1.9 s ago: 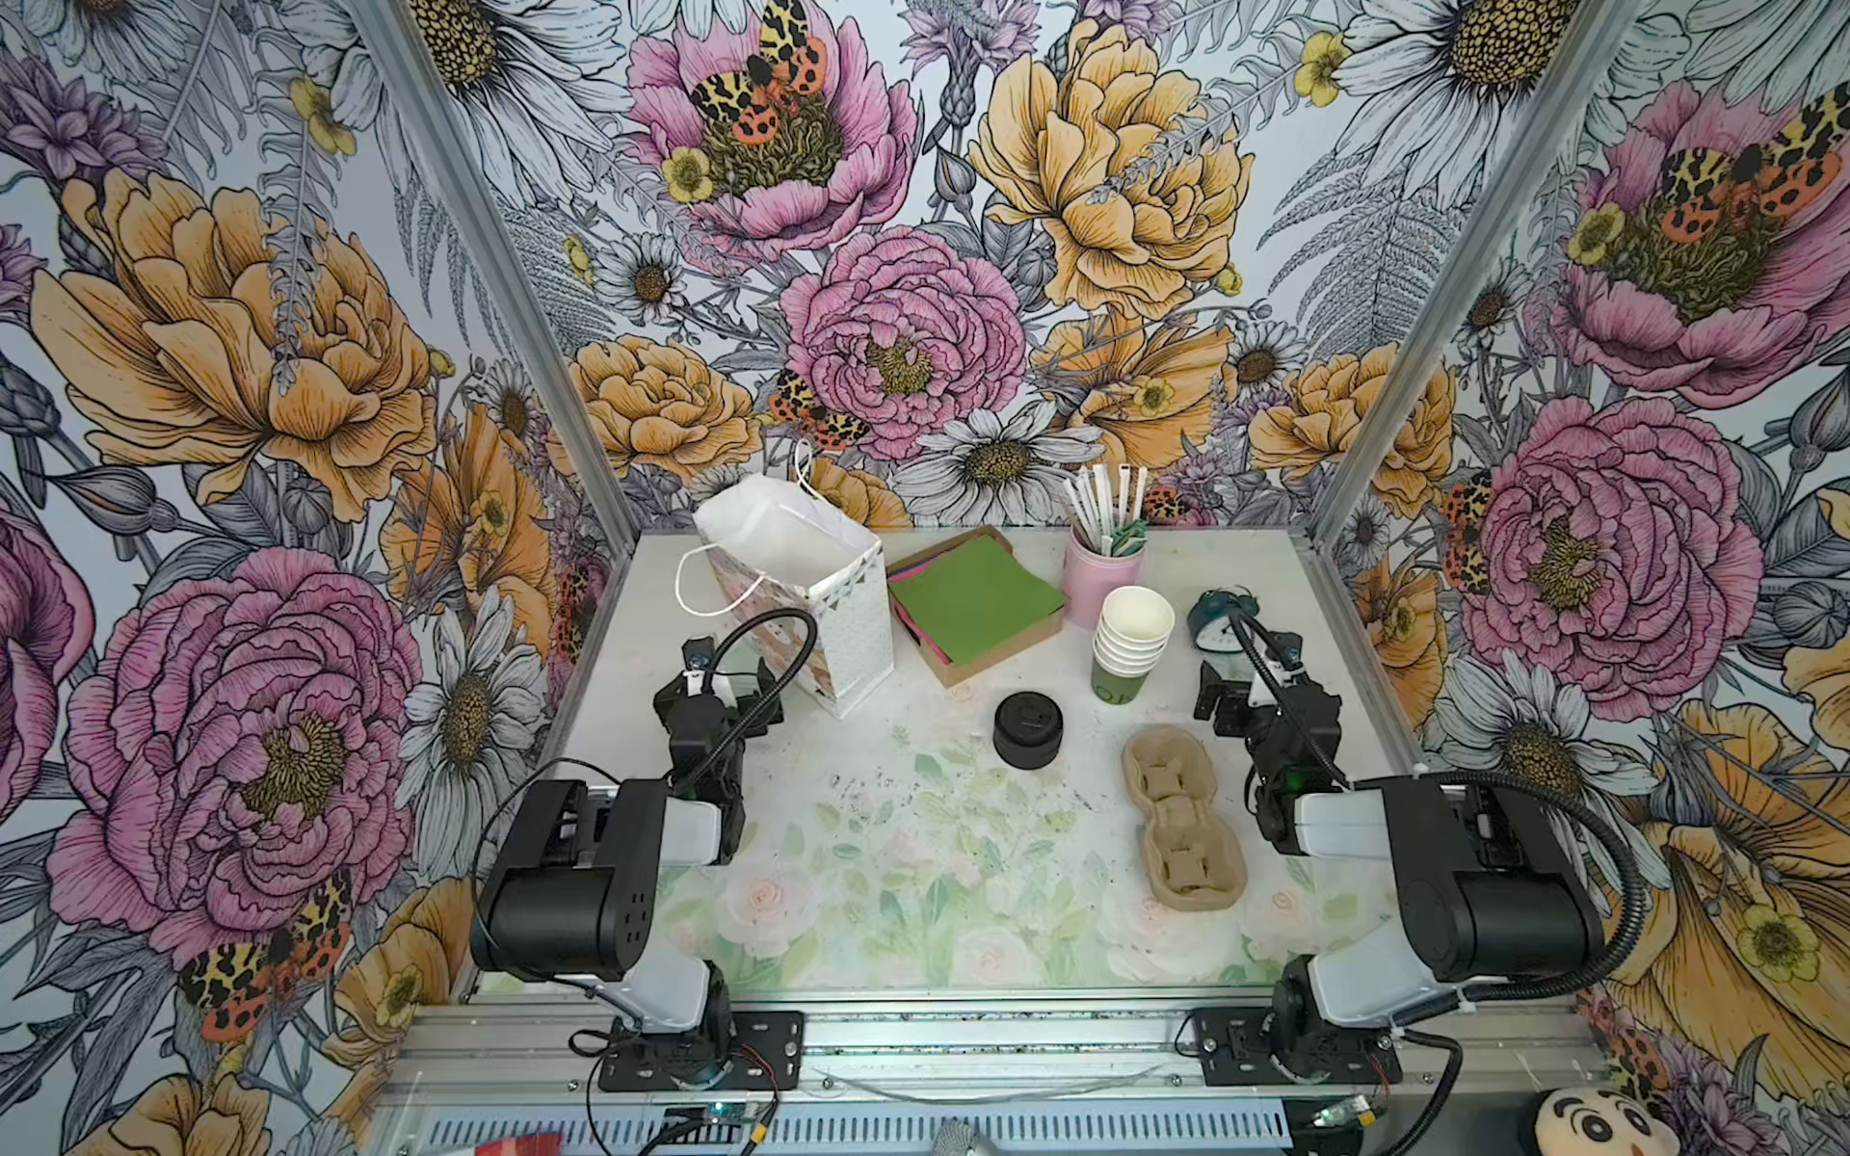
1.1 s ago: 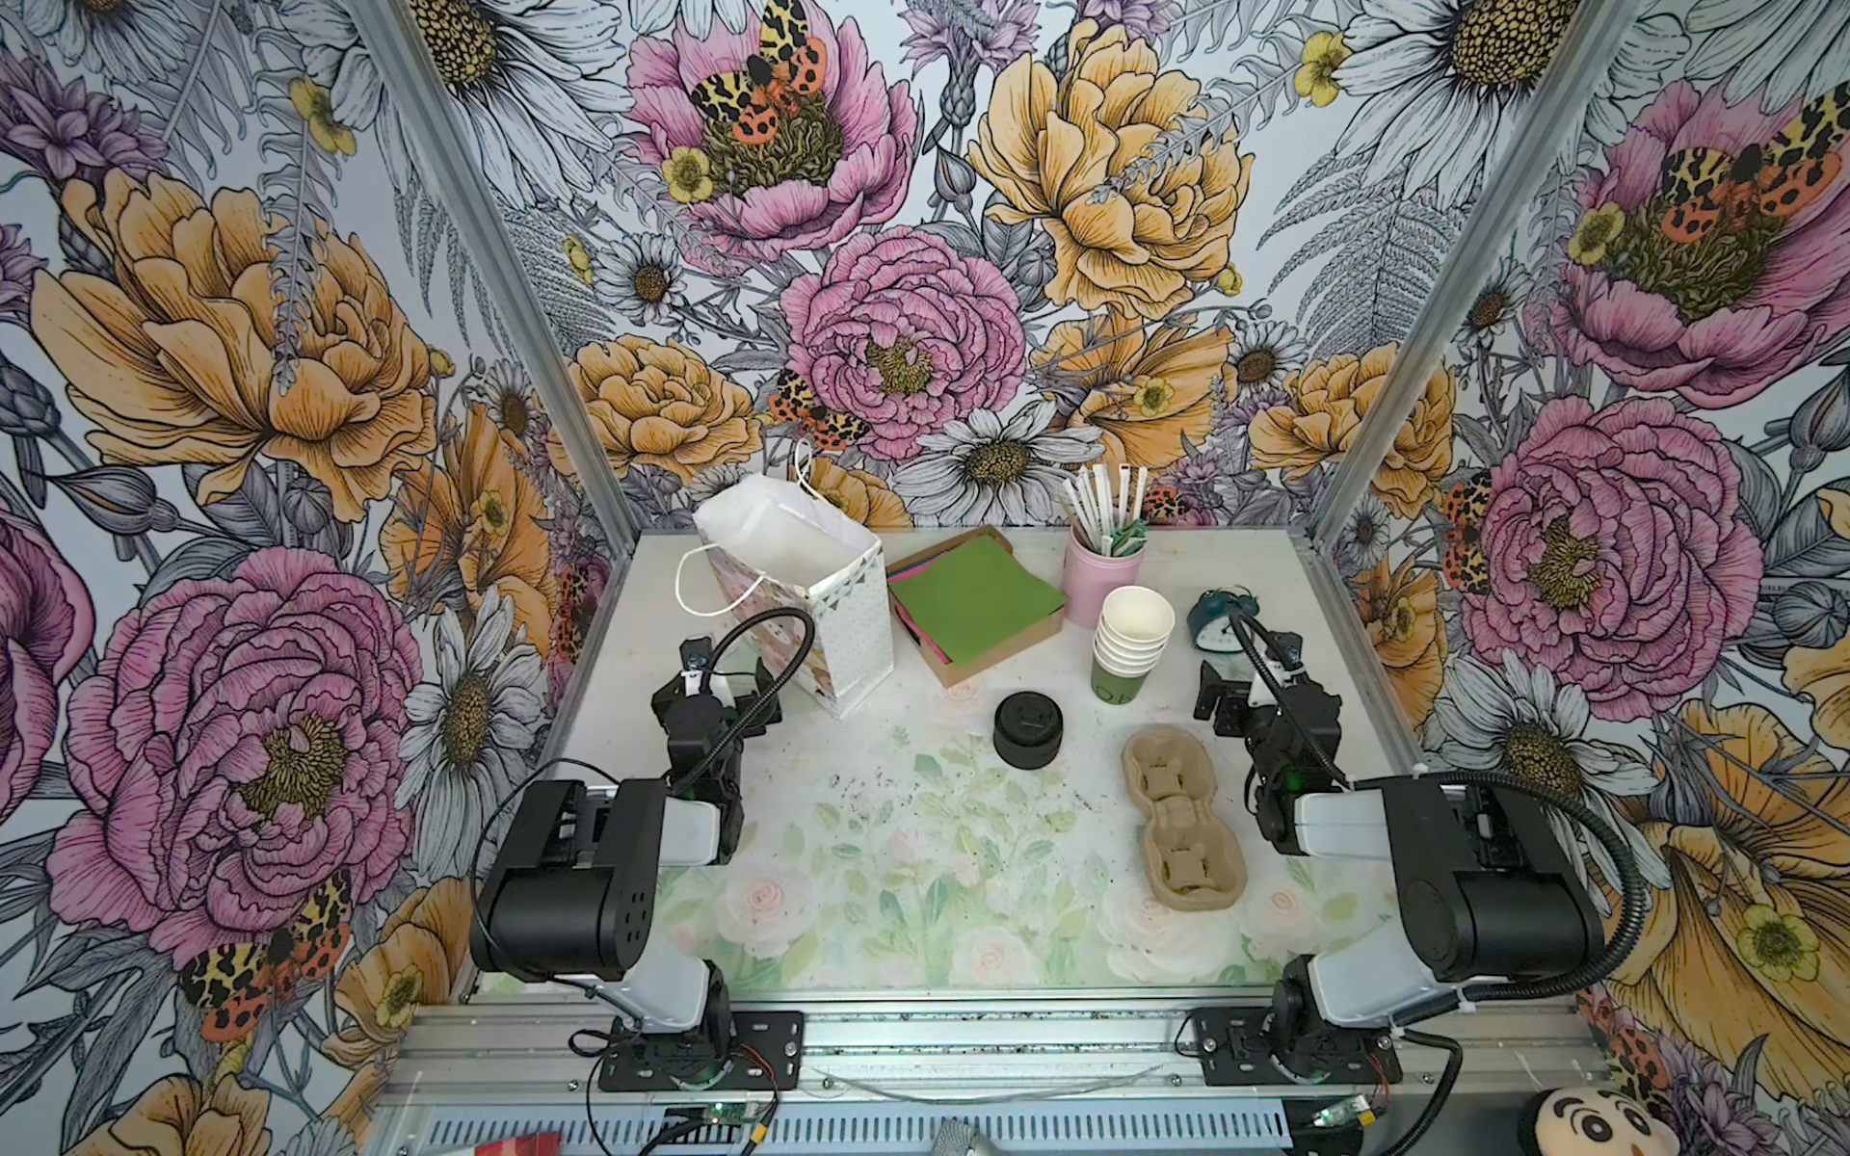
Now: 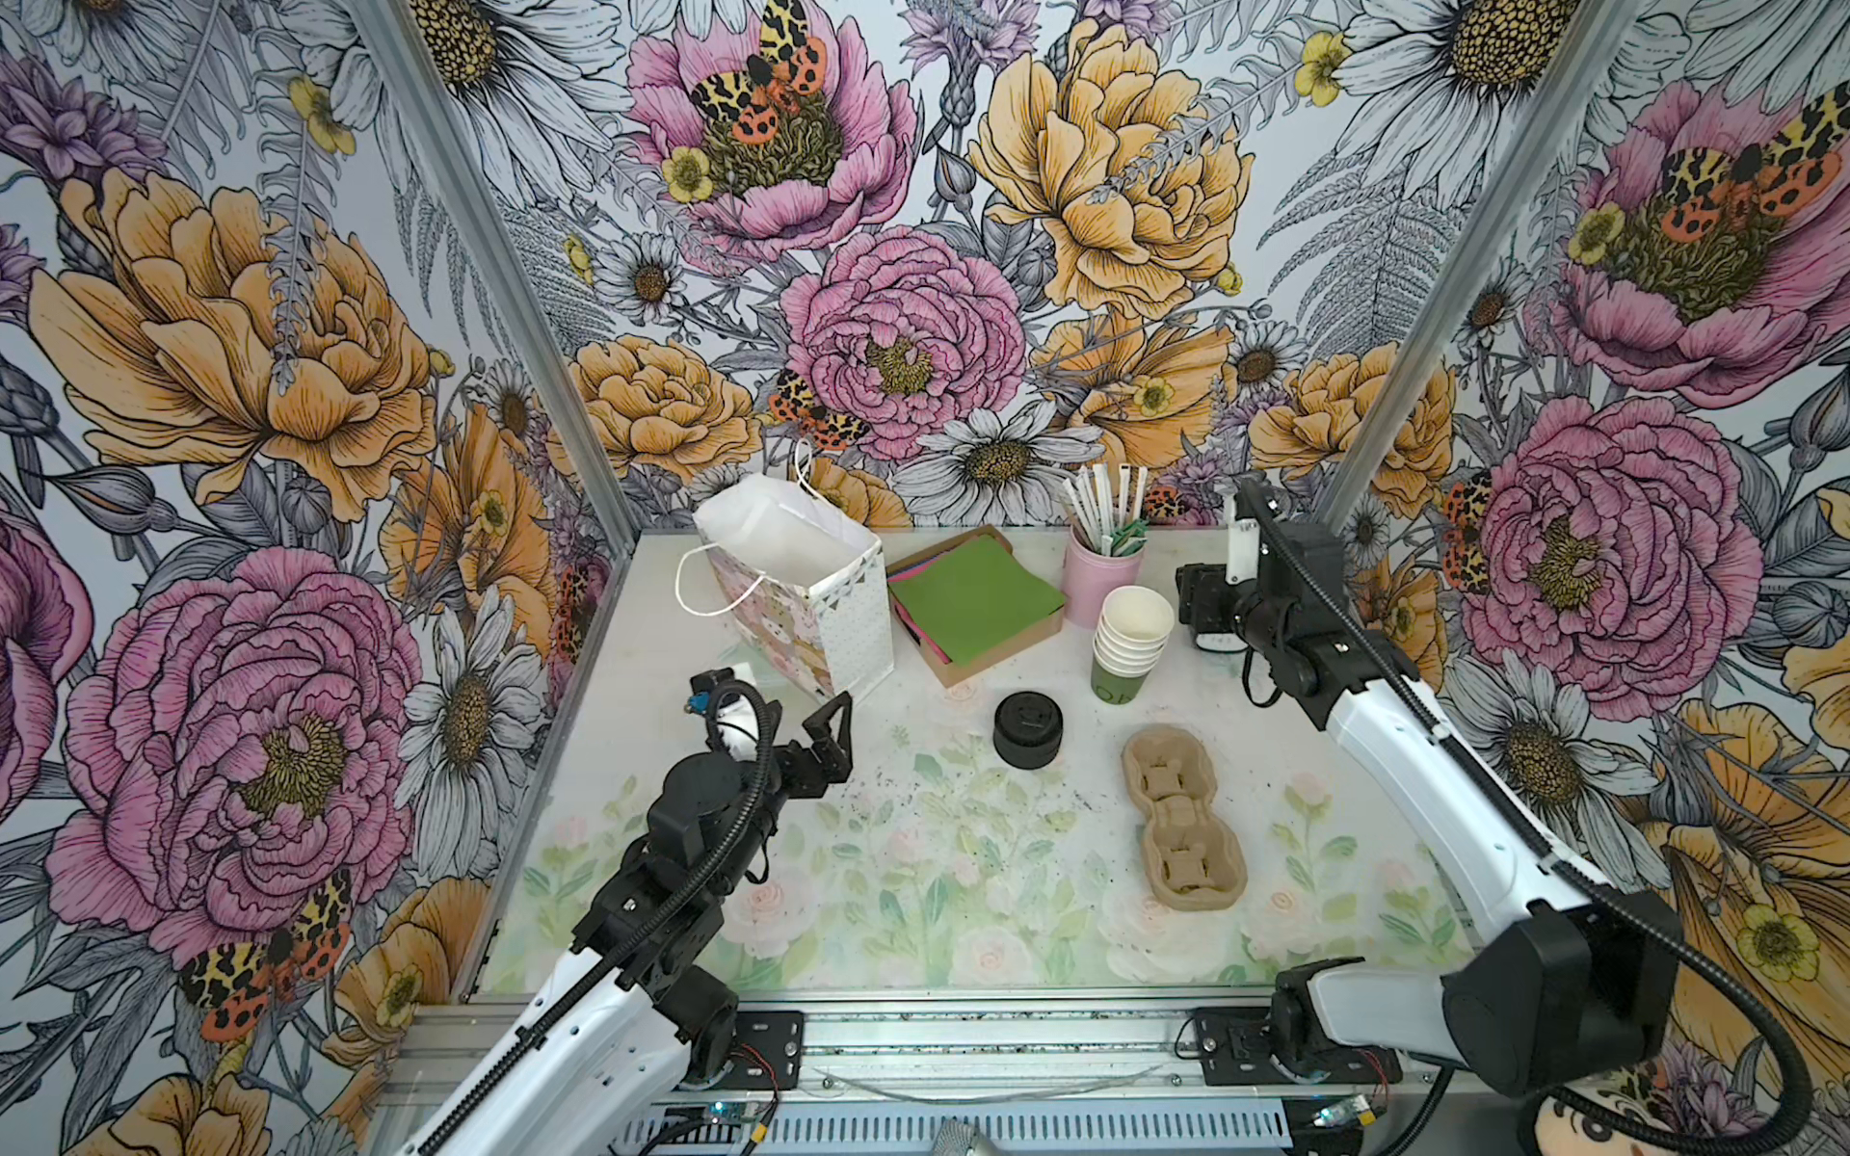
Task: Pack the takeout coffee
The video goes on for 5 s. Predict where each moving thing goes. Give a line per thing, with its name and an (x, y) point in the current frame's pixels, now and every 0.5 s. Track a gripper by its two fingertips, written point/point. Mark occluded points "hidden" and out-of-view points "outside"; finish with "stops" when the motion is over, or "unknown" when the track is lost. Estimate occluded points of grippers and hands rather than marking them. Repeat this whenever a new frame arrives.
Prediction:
robot's left gripper: (782, 705)/(849, 698) (925, 729)/(998, 754) (954, 721)/(1027, 749) (981, 709)/(1053, 738) (1010, 685)/(1079, 709) (1024, 665)/(1092, 683) (1044, 633)/(1089, 638) (1057, 626)/(1089, 626) (1076, 620)/(1103, 619) stops
robot's right gripper: (1180, 574)/(1234, 573) (1173, 599)/(1199, 601) (1172, 601)/(1196, 604) (1179, 585)/(1205, 588) (1165, 598)/(1182, 600) (1165, 608)/(1173, 609) (1166, 610)/(1169, 610) (1167, 604)/(1170, 604) (1172, 606)/(1175, 606) stops

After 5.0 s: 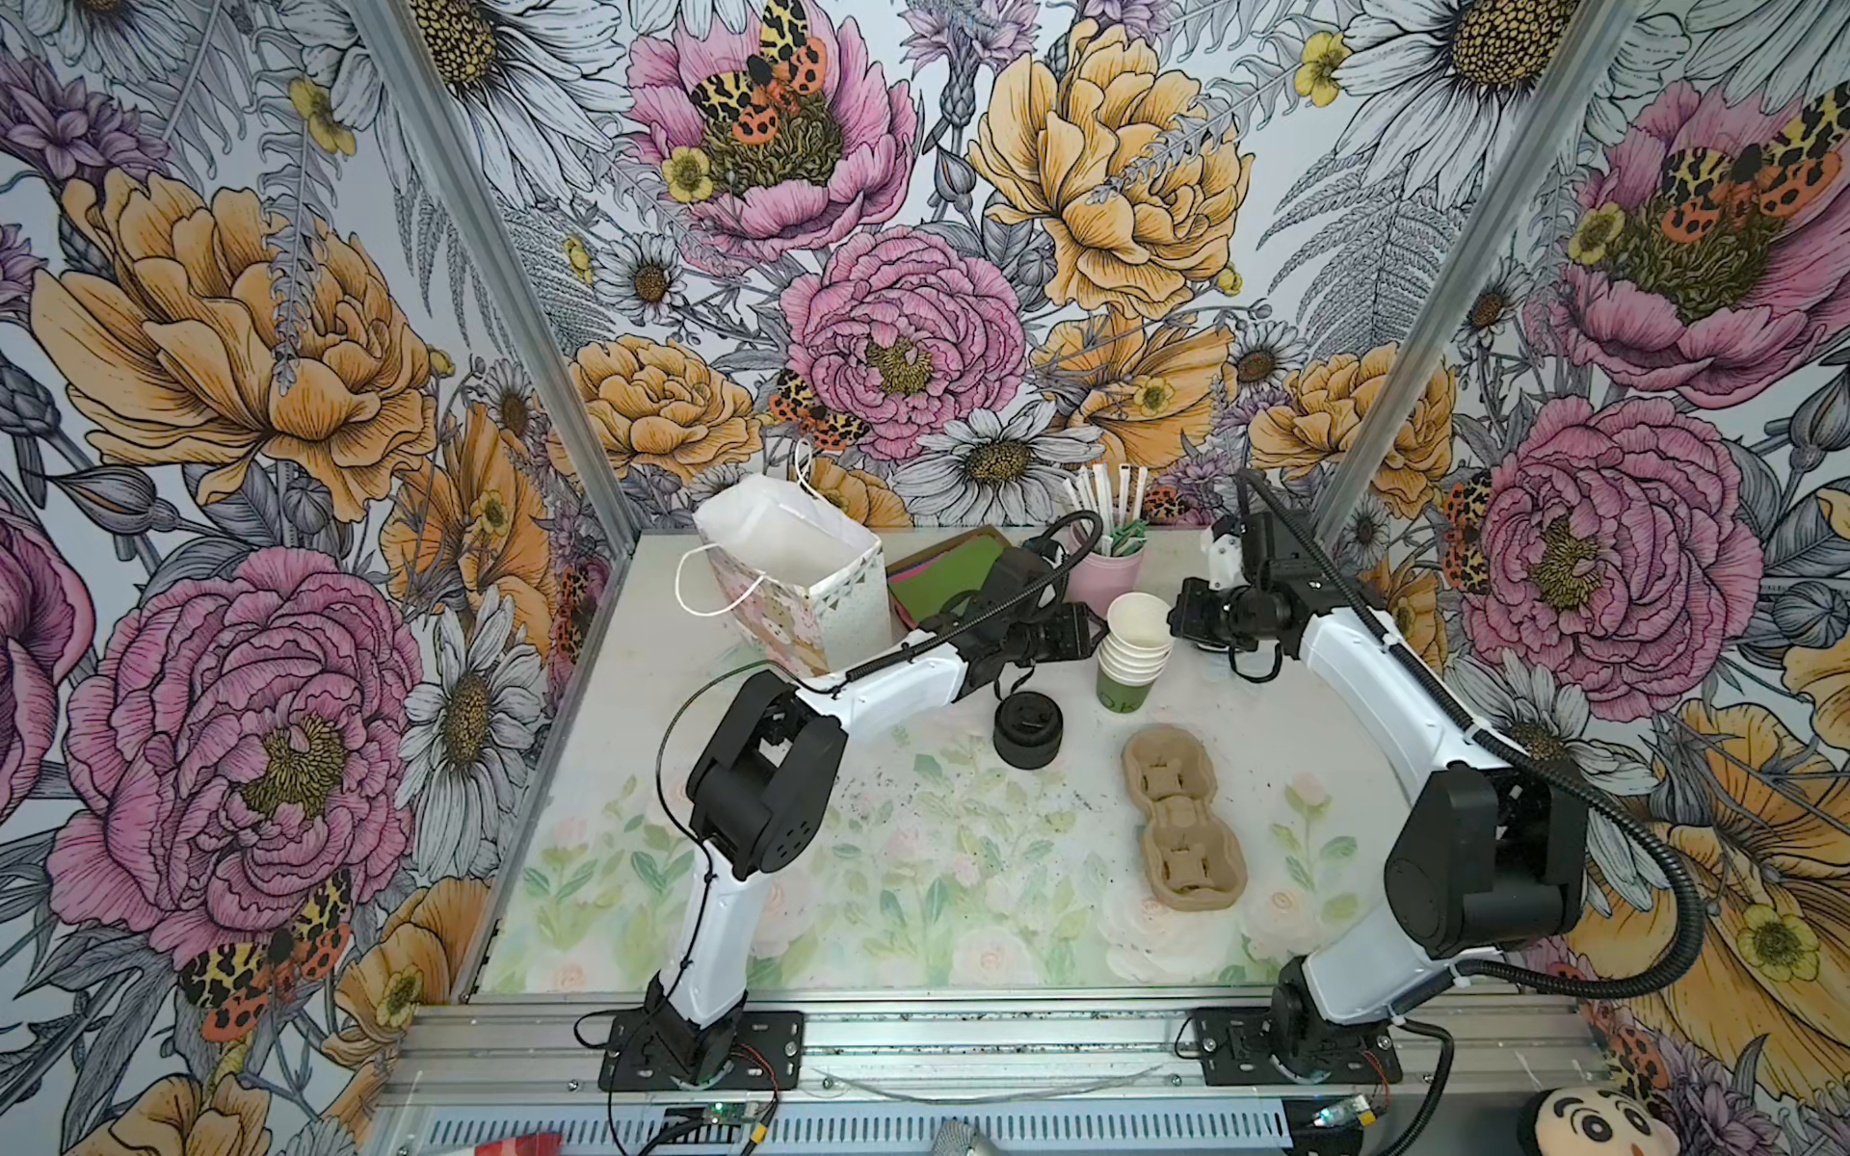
white paper cup: (1136, 639) (1142, 625) (1151, 606) (1178, 565) (1103, 624) (994, 737) (958, 785) stops
robot's left gripper: (1083, 631)/(1110, 628) (1084, 632)/(1112, 632) (1083, 632)/(1114, 632) (1072, 613)/(1117, 614) (972, 577)/(1042, 583) (875, 663)/(949, 671) (840, 708)/(911, 710) (841, 715)/(910, 714) (843, 720)/(913, 719) (861, 735)/(920, 732) (863, 750)/(919, 744)
robot's right gripper: (1168, 618)/(1170, 619) (1173, 610)/(1175, 610) (1186, 594)/(1188, 595) (1220, 549)/(1222, 550) (1159, 588)/(1161, 588) (1009, 728)/(1011, 728) (977, 764)/(979, 763) (971, 763)/(978, 761) (970, 746)/(1006, 731) (1009, 716)/(1057, 674) (1018, 742)/(1056, 694)

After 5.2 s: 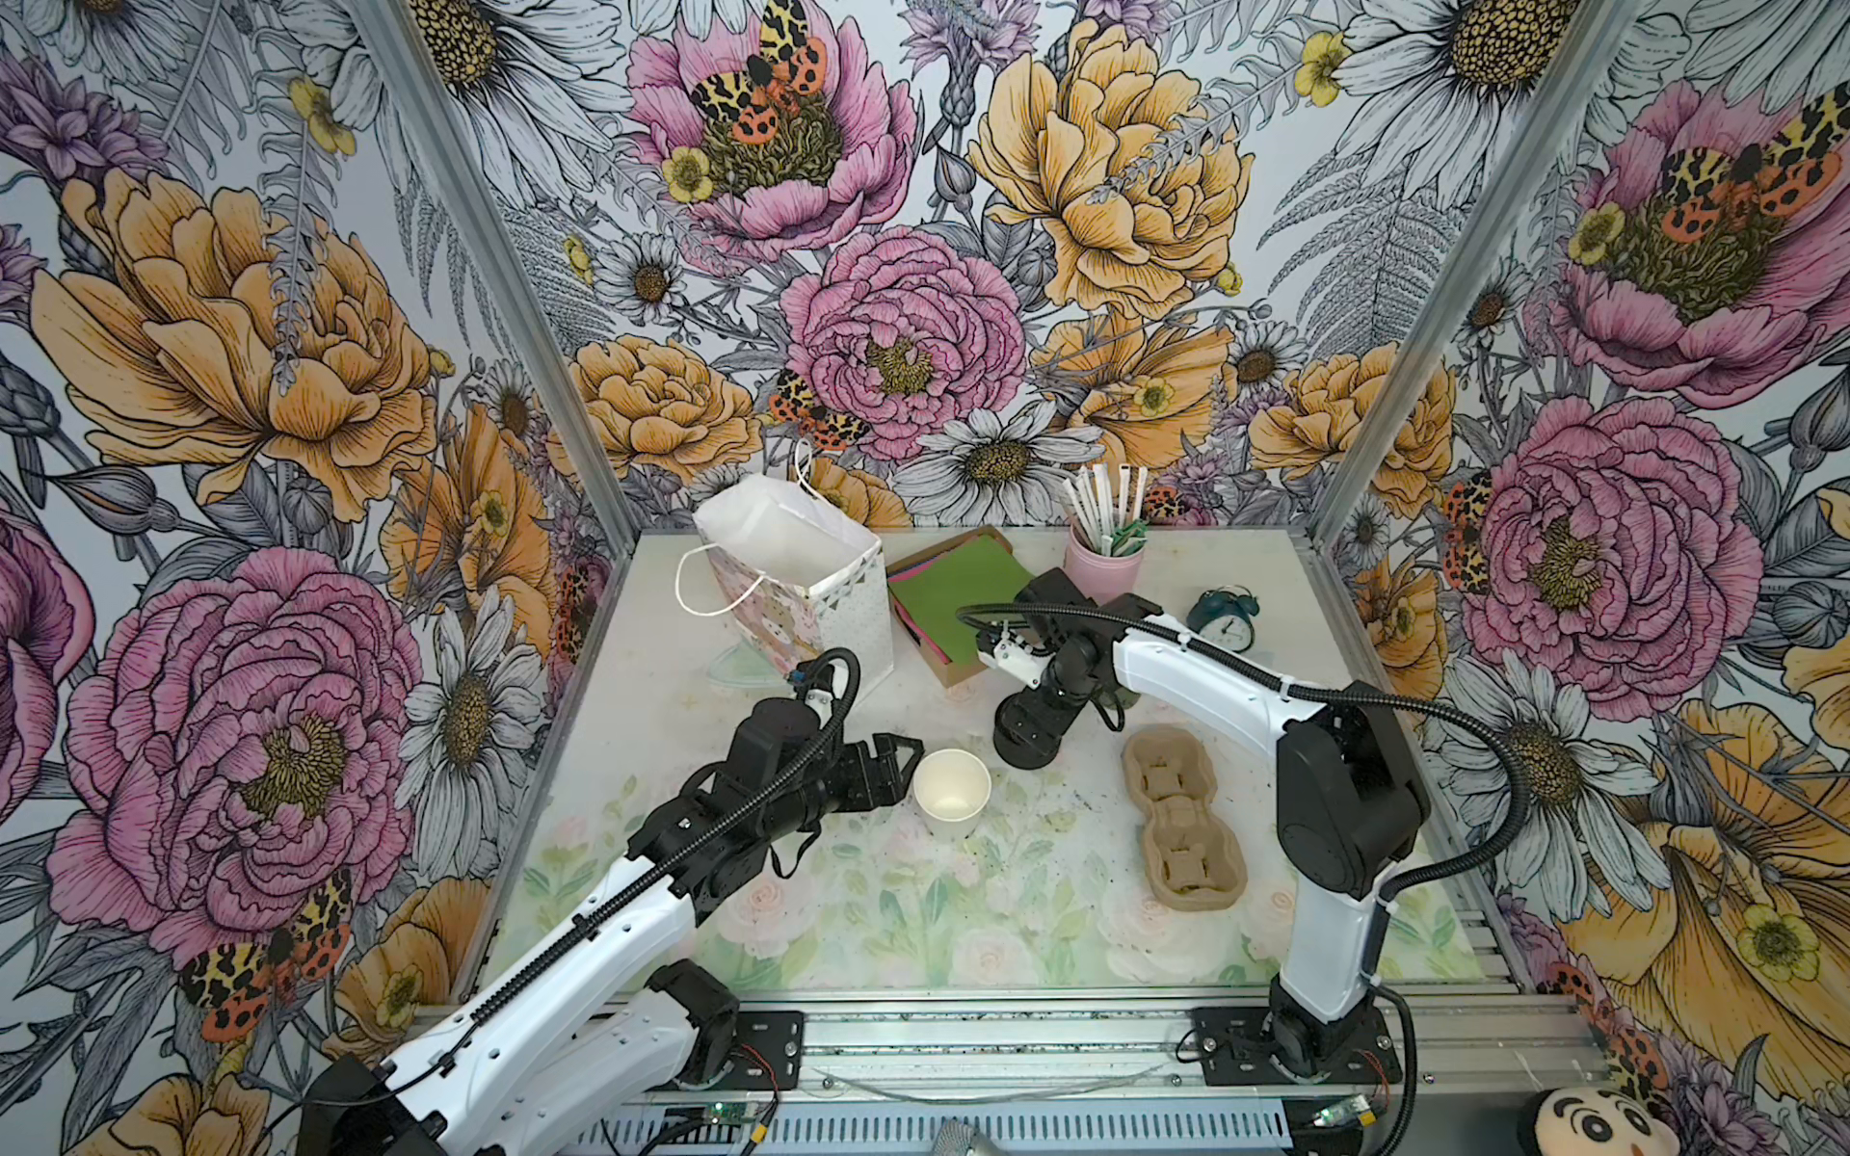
black cup lid: (1026, 720) (1026, 720) (1026, 720) (1026, 720) (1025, 700) (1006, 687) (965, 746) (952, 779) stops
robot's right gripper: (1018, 739)/(1055, 689) (1018, 738)/(1050, 694) (1018, 737)/(1046, 699) (1017, 733)/(1044, 698) (1020, 720)/(1048, 685) (995, 700)/(1027, 658) (953, 779)/(981, 732) (949, 798)/(975, 752) stops

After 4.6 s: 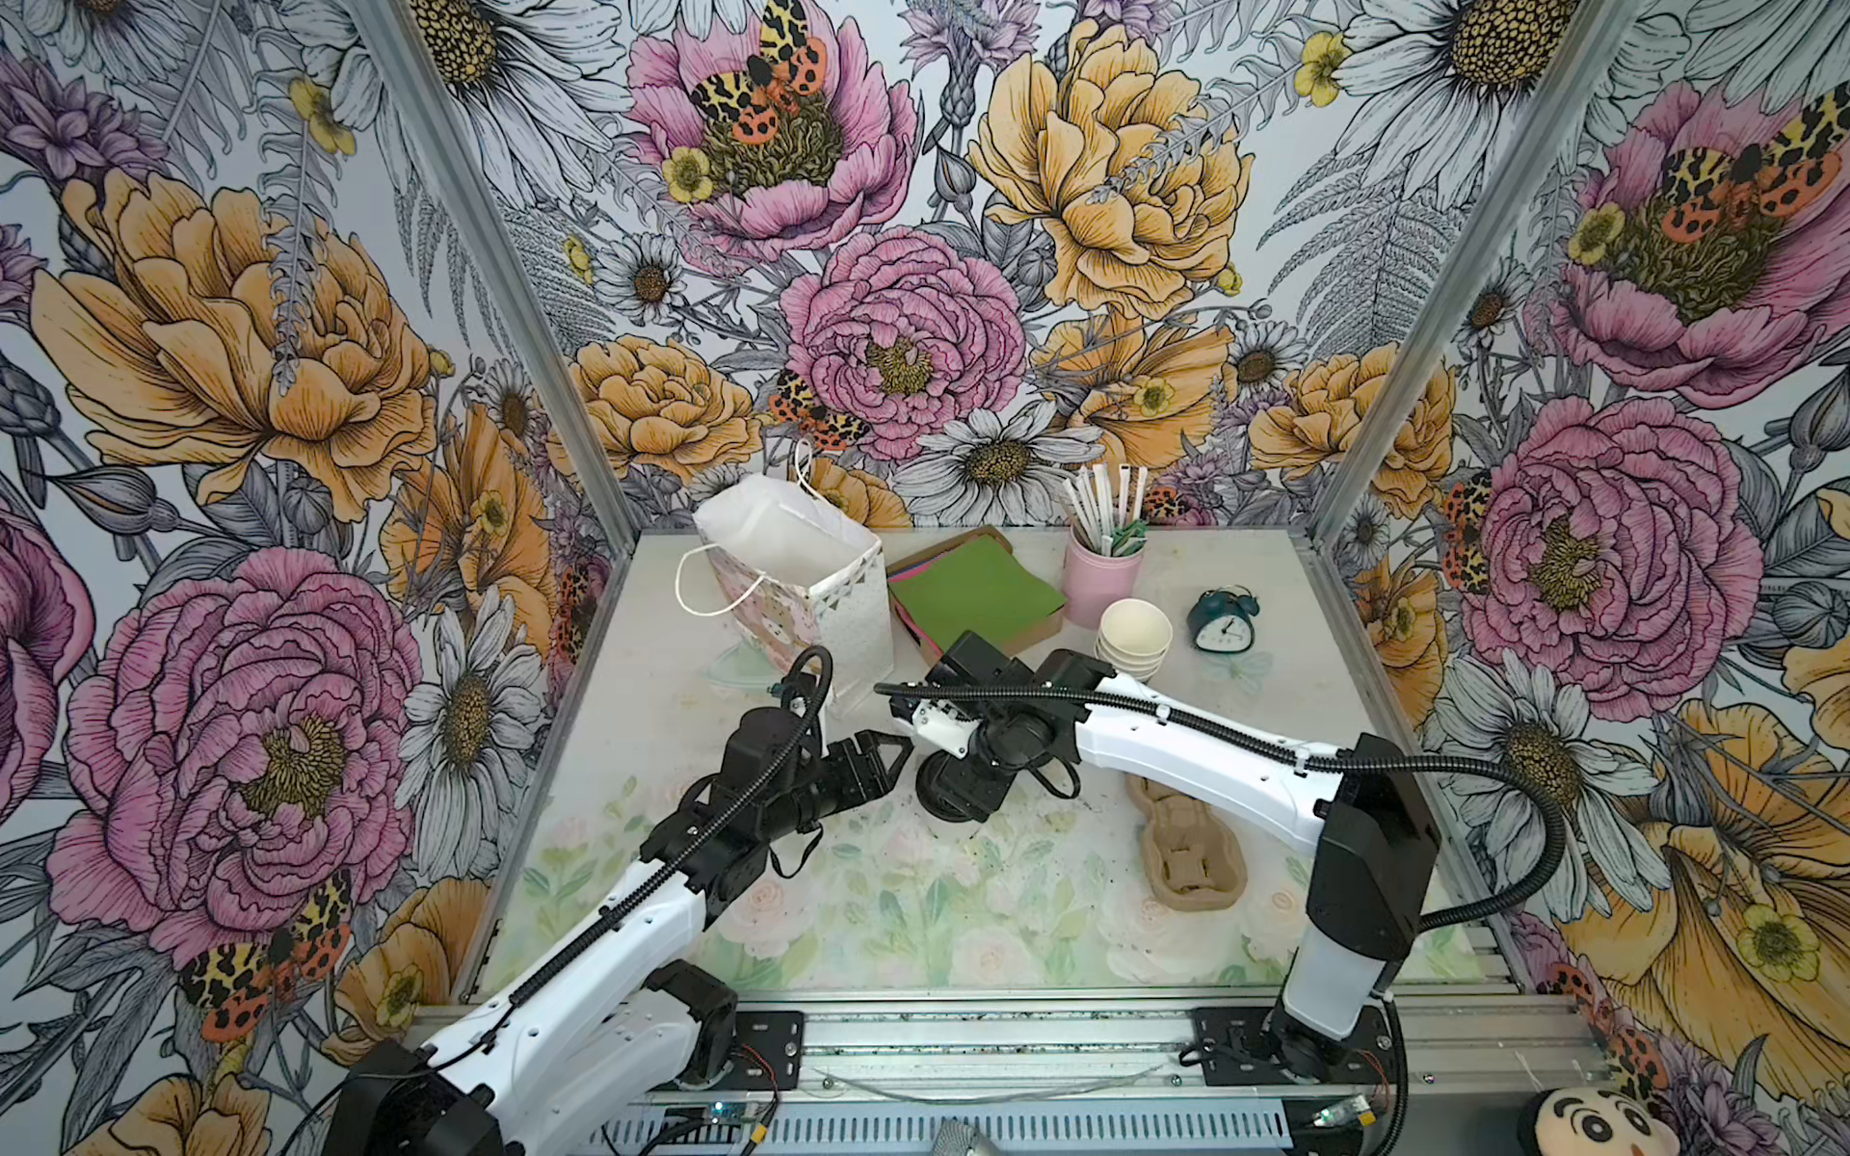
robot's left gripper: (871, 760)/(911, 745) (889, 782)/(923, 769) (899, 778)/(925, 768) (914, 775)/(933, 768) stops
robot's right gripper: (947, 804)/(973, 758) (944, 803)/(970, 757) (942, 803)/(968, 757) (942, 805)/(968, 760) (941, 801)/(968, 758) (939, 814)/(974, 760) (944, 780)/(988, 727) (975, 750)/(1015, 733) (968, 778)/(997, 774) stops

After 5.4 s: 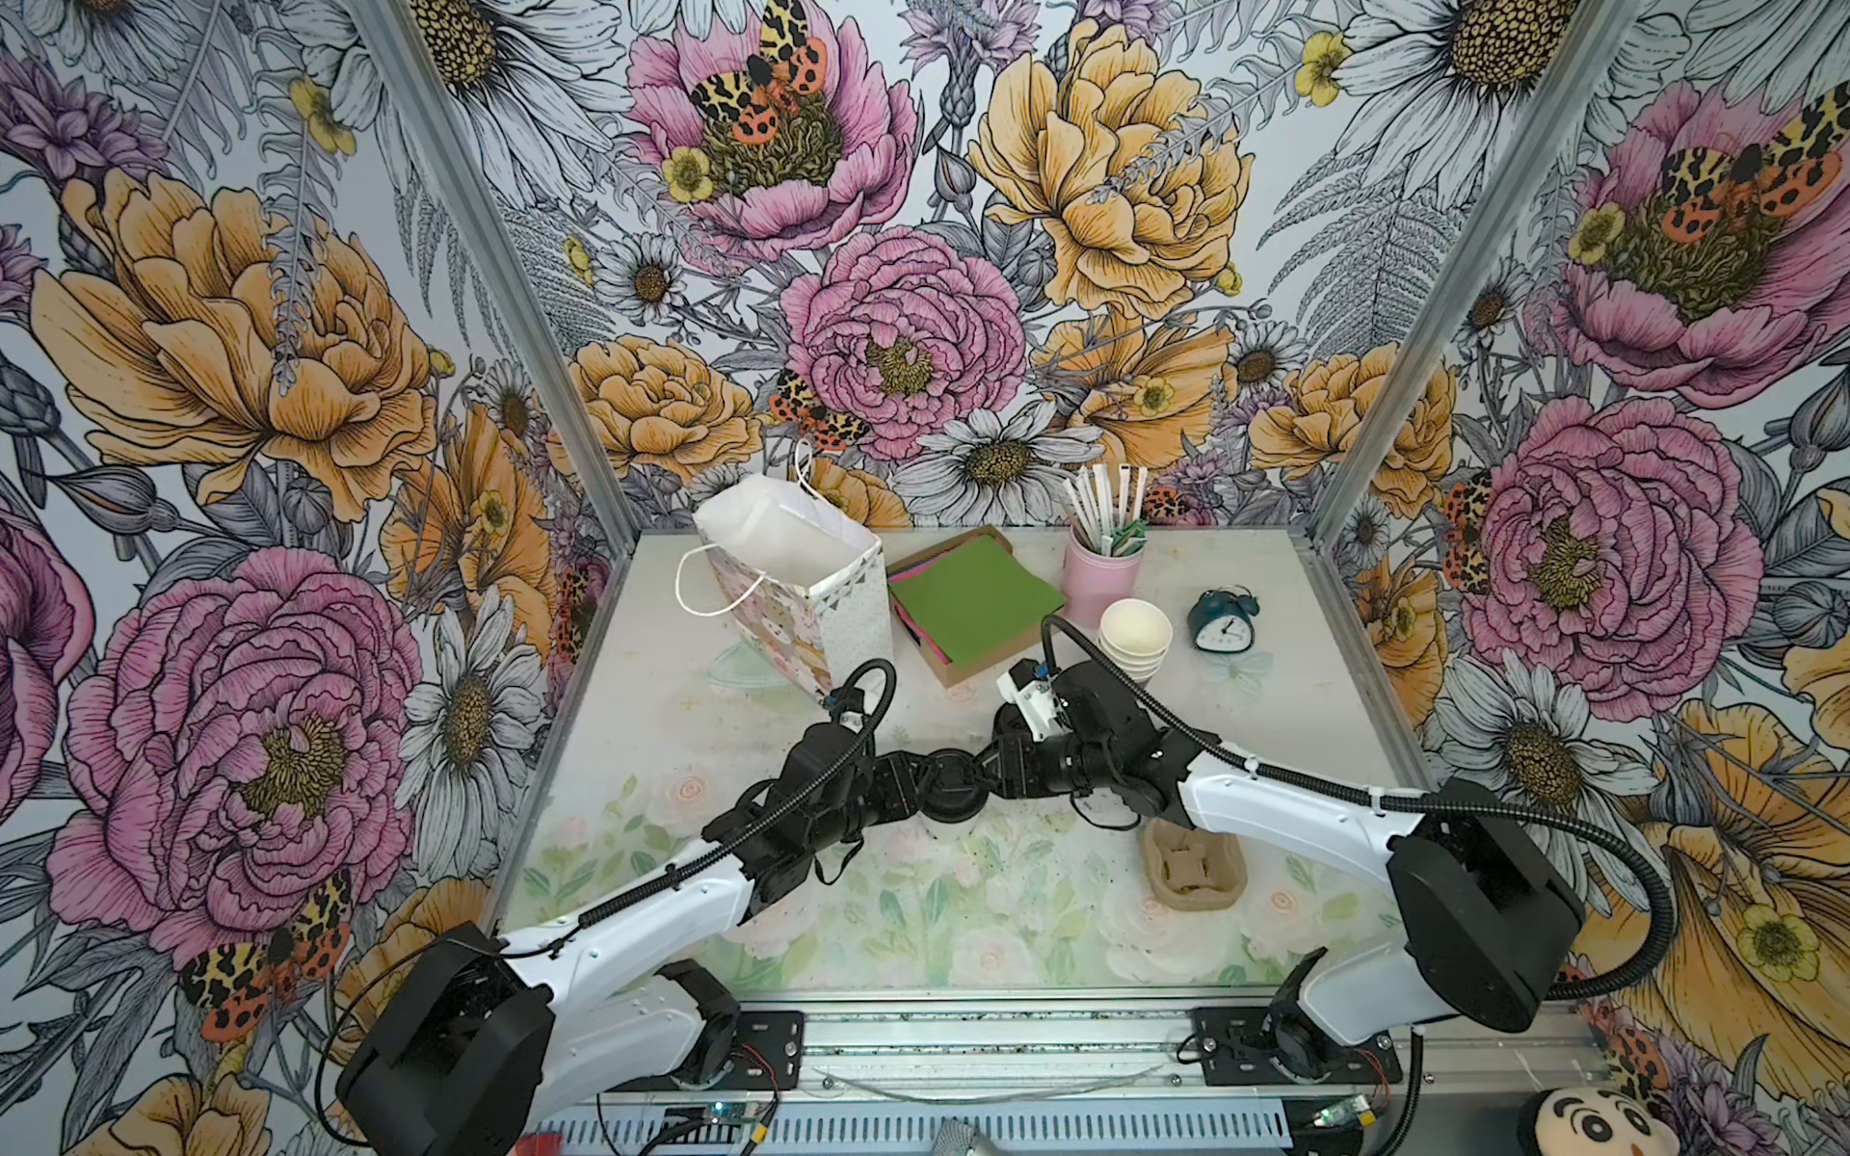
robot's left gripper: (914, 775)/(936, 770) (914, 775)/(936, 770) (914, 775)/(936, 770) (914, 775)/(936, 769) (915, 773)/(937, 768) (917, 772)/(940, 766) (919, 772)/(941, 767) (919, 772)/(942, 767) (918, 773)/(941, 768) (894, 788)/(933, 780) (867, 779)/(923, 771)
robot's right gripper: (963, 777)/(986, 776) (961, 775)/(1004, 773) (956, 802)/(1003, 787) (954, 804)/(994, 791) (968, 788)/(1016, 775) (966, 734)/(1002, 731) (965, 755)/(994, 754) (964, 761)/(986, 759) (962, 763)/(981, 762) (953, 760)/(987, 759) (954, 738)/(1001, 732)

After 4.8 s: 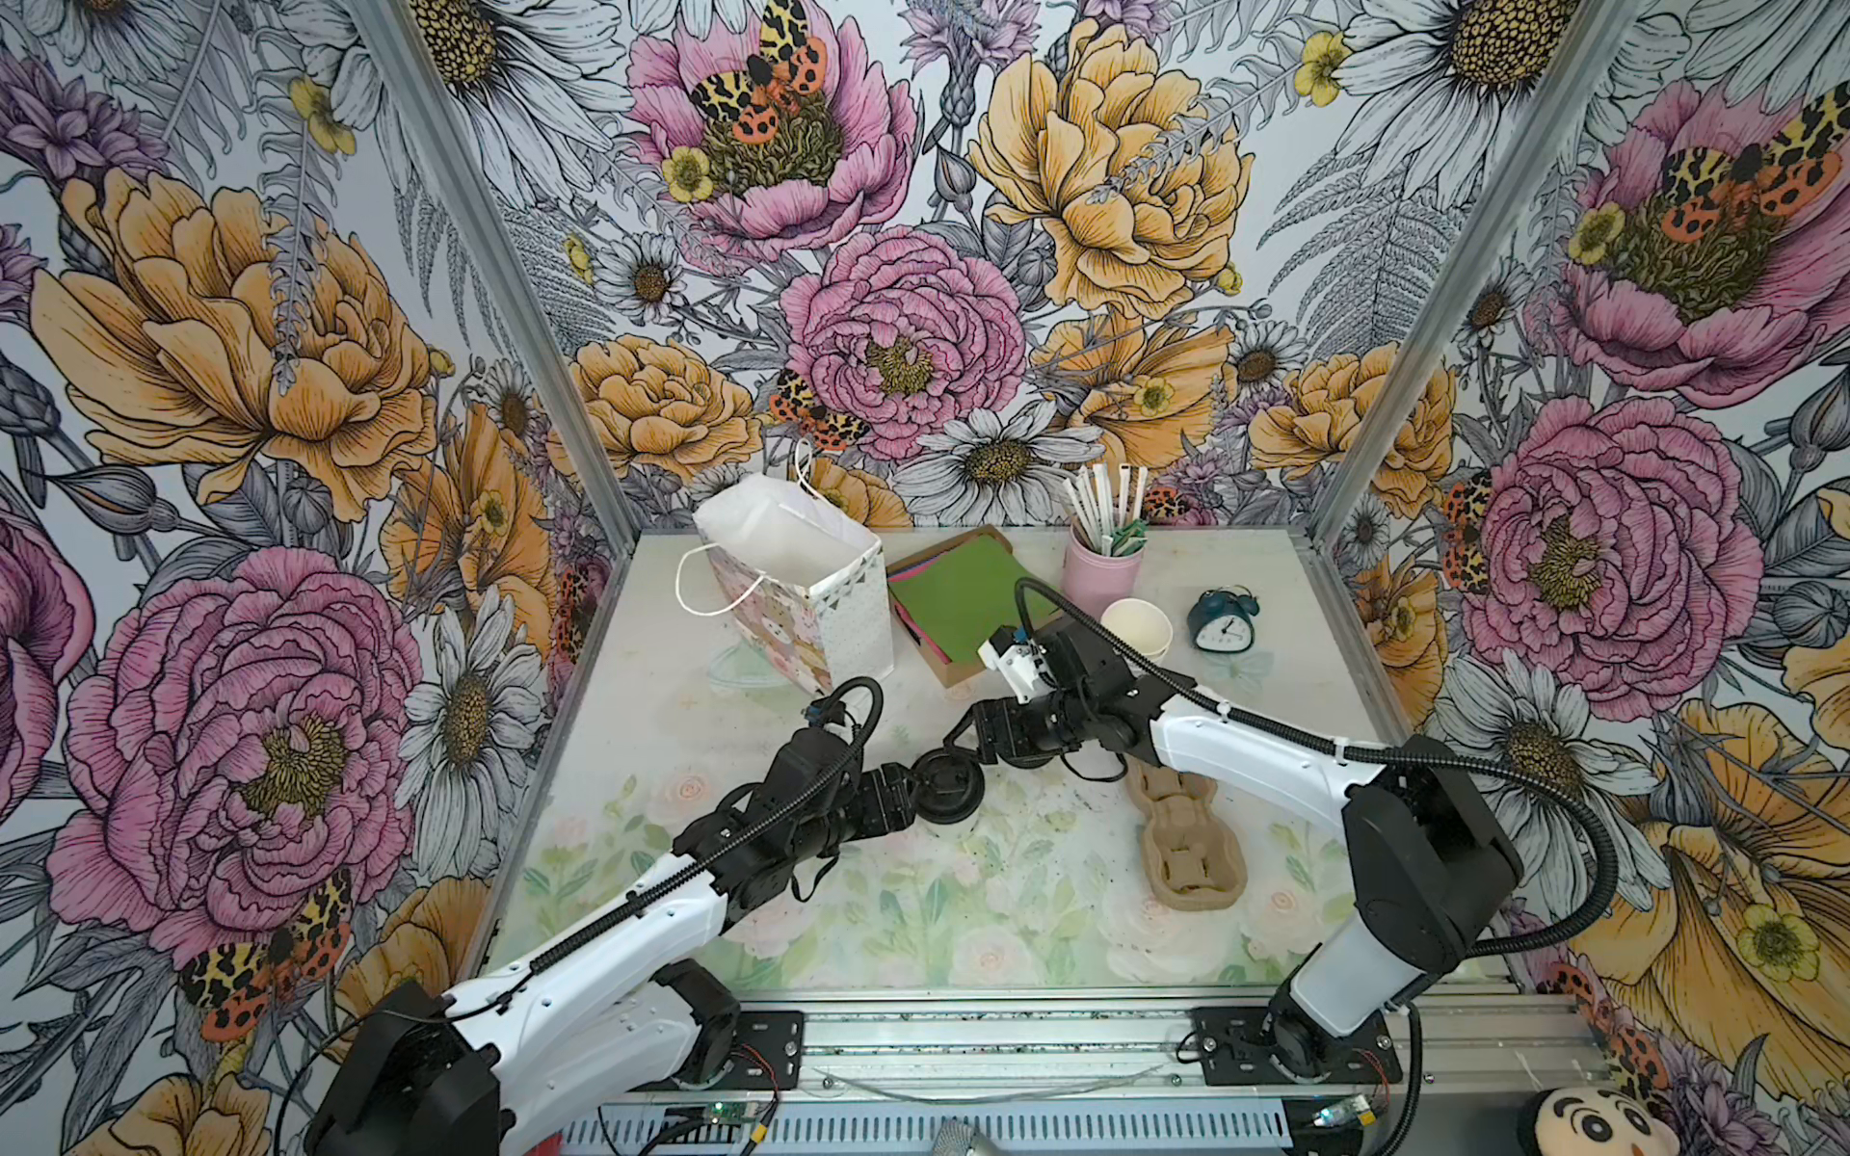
robot's left gripper: (870, 792)/(922, 781) (887, 747)/(945, 745) (915, 743)/(966, 745) (914, 746)/(958, 747) (899, 766)/(940, 764) (900, 785)/(939, 781) (881, 763)/(922, 754) (901, 764)/(933, 754) (902, 782)/(930, 773) (910, 775)/(929, 769) (915, 768)/(930, 763)
robot's right gripper: (945, 746)/(990, 742) (970, 769)/(1017, 758) (967, 795)/(1016, 782) (975, 784)/(1023, 772) (977, 763)/(1024, 750) (967, 744)/(1012, 729) (962, 741)/(1005, 723) (945, 748)/(991, 722) stops

